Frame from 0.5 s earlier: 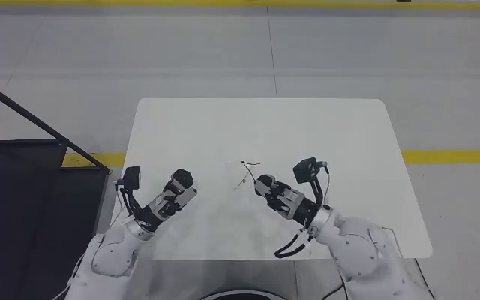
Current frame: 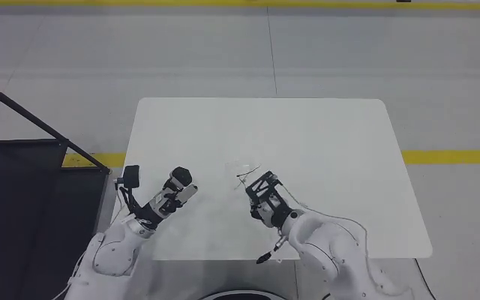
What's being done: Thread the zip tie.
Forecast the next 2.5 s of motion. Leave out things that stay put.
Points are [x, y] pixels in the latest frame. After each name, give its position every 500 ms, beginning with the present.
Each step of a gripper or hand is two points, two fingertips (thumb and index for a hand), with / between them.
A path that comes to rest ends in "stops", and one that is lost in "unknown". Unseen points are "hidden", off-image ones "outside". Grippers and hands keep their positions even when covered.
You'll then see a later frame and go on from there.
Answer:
robot's right gripper: [247, 193]/[247, 193] [246, 190]/[247, 190] [242, 191]/[242, 191] [239, 193]/[244, 187] [236, 196]/[248, 185] [240, 192]/[256, 177]

